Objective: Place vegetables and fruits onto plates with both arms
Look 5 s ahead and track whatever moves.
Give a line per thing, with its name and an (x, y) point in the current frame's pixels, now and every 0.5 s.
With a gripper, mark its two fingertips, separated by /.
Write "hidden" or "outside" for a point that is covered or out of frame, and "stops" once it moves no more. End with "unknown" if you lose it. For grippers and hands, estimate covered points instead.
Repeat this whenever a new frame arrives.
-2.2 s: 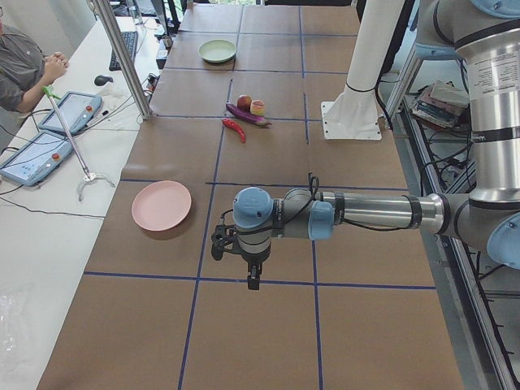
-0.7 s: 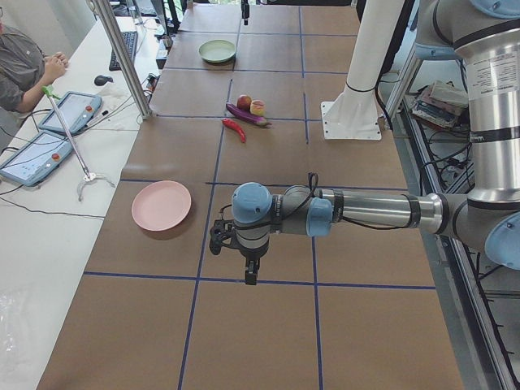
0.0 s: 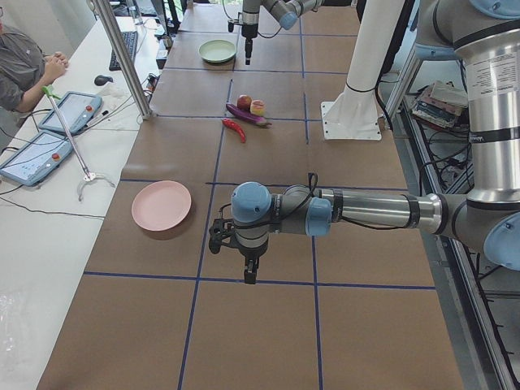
yellow-pink peach: (258, 108) (258, 108) (258, 108) (258, 108) (258, 108) (258, 108) (256, 96) (247, 77) (233, 61) (218, 44) (217, 46)
robot's left gripper: (252, 278)/(256, 249) (252, 278)/(256, 249) (252, 278)/(256, 250) (252, 278)/(256, 250) (253, 280)/(256, 251) (253, 281)/(257, 252) (253, 281)/(257, 252) (248, 276)/(253, 247) (220, 258)/(229, 231) (214, 255)/(225, 229) (214, 254)/(224, 228)
robot's right gripper: (251, 72)/(251, 65) (259, 95)/(261, 84) (256, 106)/(257, 93) (254, 112)/(255, 98) (256, 114)/(256, 100) (256, 115)/(257, 101) (257, 105)/(258, 94) (246, 79)/(246, 68) (228, 54)/(226, 45) (219, 46)/(216, 39) (218, 49)/(215, 42)

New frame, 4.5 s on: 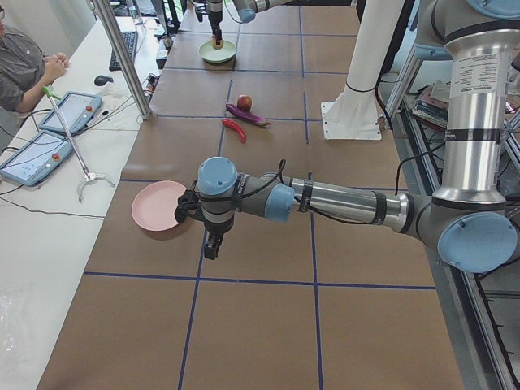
purple eggplant: (247, 115) (247, 115) (247, 115) (247, 115) (247, 115) (247, 115) (247, 115) (246, 115) (242, 112) (232, 114) (200, 135)
robot's left gripper: (214, 255)/(225, 229) (214, 254)/(224, 228) (211, 250)/(223, 224) (208, 215)/(221, 194) (223, 162)/(232, 144) (245, 130)/(248, 114) (252, 124)/(254, 112) (257, 129)/(259, 117) (257, 122)/(258, 117) (251, 119)/(251, 113) (218, 143)/(214, 138)
robot's right gripper: (219, 46)/(216, 39) (218, 49)/(215, 43) (218, 49)/(214, 41) (218, 37)/(214, 29) (225, 29)/(221, 22) stops

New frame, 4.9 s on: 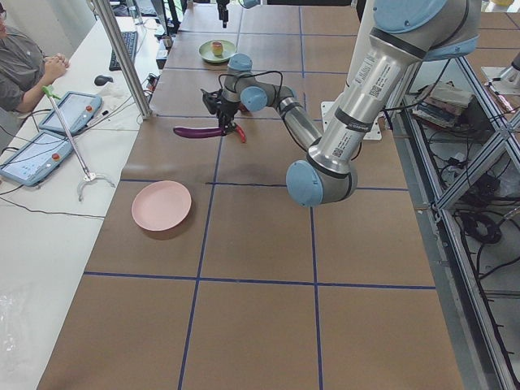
red pomegranate: (244, 103) (244, 103) (244, 103) (244, 103) (244, 103) (244, 103) (244, 103) (244, 104) (243, 104) (235, 93) (218, 69)
purple eggplant: (202, 132) (180, 165) (158, 199) (148, 215) stops
robot's left gripper: (222, 138)/(219, 133) (185, 188)/(182, 184) (169, 218)/(167, 212) (169, 223)/(169, 208) (175, 222)/(177, 203) (185, 221)/(189, 200) stops
robot's right gripper: (226, 30)/(222, 22) (225, 32)/(222, 25) (227, 38)/(224, 31) (228, 43)/(226, 36) (234, 55)/(233, 48) (242, 80)/(243, 71) (243, 101)/(244, 90) (246, 107)/(245, 94) (247, 111)/(247, 97) (241, 105)/(241, 95) (221, 77)/(219, 67)

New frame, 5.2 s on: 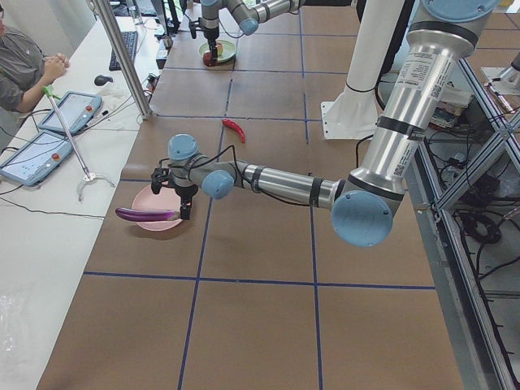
red pomegranate: (210, 58) (217, 53) (223, 49) stops
red chili pepper: (235, 128) (235, 128) (235, 128) hidden hidden hidden hidden (235, 128) (228, 129) (205, 140) (173, 178)
robot's left gripper: (187, 218)/(190, 198) (187, 218)/(190, 197) (187, 217)/(190, 196) (187, 215)/(190, 194) (199, 188)/(203, 169) (222, 146)/(228, 130) (228, 133)/(234, 120) (228, 132)/(233, 122) (229, 128)/(230, 125) (195, 140)/(194, 136) (165, 186)/(164, 182)
robot's right gripper: (215, 64)/(213, 54) (220, 52)/(216, 44) (228, 52)/(224, 44) (228, 52)/(224, 44) (224, 47)/(221, 38) (226, 36)/(224, 28) (231, 34)/(228, 26) stops

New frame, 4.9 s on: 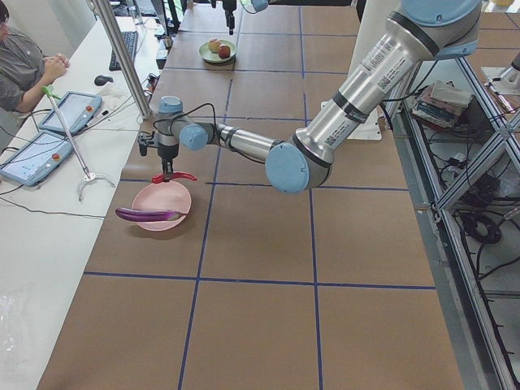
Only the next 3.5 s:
red chili pepper: (173, 177) (171, 184) (169, 191) stops
robot's left gripper: (167, 183)/(166, 178) (161, 196)/(161, 187) (158, 209)/(165, 190) (156, 249)/(169, 226) (209, 274)/(219, 247) (246, 285)/(251, 256) (248, 284)/(253, 254) (240, 285)/(245, 256)
robot's right gripper: (232, 37)/(230, 29) (232, 37)/(230, 29) (236, 36)/(233, 29) (242, 26)/(239, 20) (251, 10)/(248, 3) (270, 4)/outside (276, 4)/outside (278, 4)/outside

